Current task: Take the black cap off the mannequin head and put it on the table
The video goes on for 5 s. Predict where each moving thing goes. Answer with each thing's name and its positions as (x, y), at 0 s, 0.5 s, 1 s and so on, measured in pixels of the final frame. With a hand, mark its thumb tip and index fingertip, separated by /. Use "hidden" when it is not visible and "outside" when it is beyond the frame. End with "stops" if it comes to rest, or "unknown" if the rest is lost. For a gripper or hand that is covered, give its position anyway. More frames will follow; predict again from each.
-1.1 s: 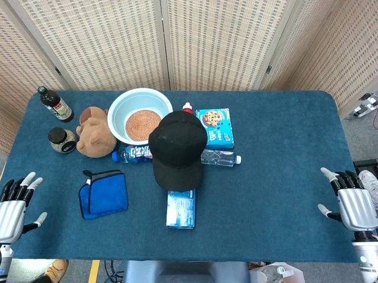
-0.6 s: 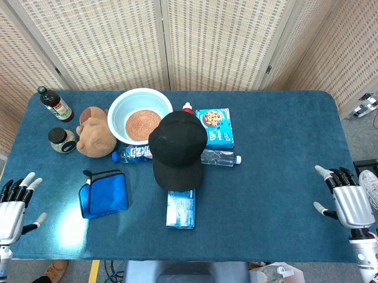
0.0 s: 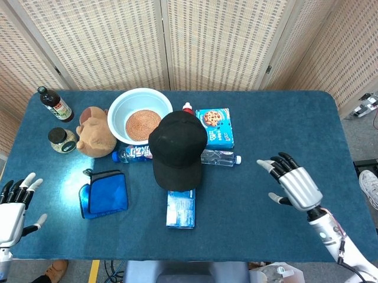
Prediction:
black cap: (178, 150) (178, 150) (178, 150) (178, 150) (177, 149) (179, 148) (180, 146) (180, 142) (179, 136) (178, 131) (185, 113)
right hand: (269, 194)/(258, 161) (234, 193)/(220, 169) (211, 193)/(194, 173) (198, 193)/(180, 175) (188, 191)/(170, 175) (183, 189)/(167, 174) (185, 185)/(176, 175) (187, 176)/(180, 167) (189, 165)/(182, 155) (189, 150)/(182, 140) (195, 129)/(190, 119)

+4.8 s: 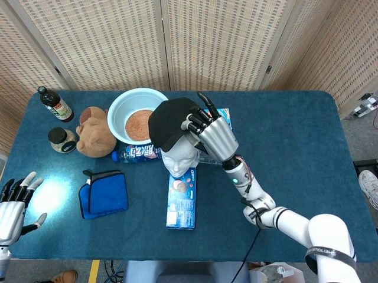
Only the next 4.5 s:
black cap: (177, 123) (196, 98) (221, 88) (254, 108) (266, 128) (266, 135) (263, 142) (262, 150) stops
left hand: (46, 214)/(43, 179) (47, 213)/(44, 178) (49, 212)/(46, 177) (50, 213)/(48, 178) (53, 213)/(51, 179) (54, 214)/(52, 180) (52, 215)/(50, 180) (50, 216)/(48, 181) (48, 214)/(45, 179) (44, 214)/(40, 179)
right hand: (189, 138)/(183, 128) (205, 115)/(201, 105) (228, 107)/(225, 97) (259, 124)/(258, 116) (271, 140)/(270, 133) (268, 152)/(267, 145) (267, 166)/(263, 148) (269, 181)/(262, 150) (282, 189)/(277, 153) (308, 200)/(306, 166)

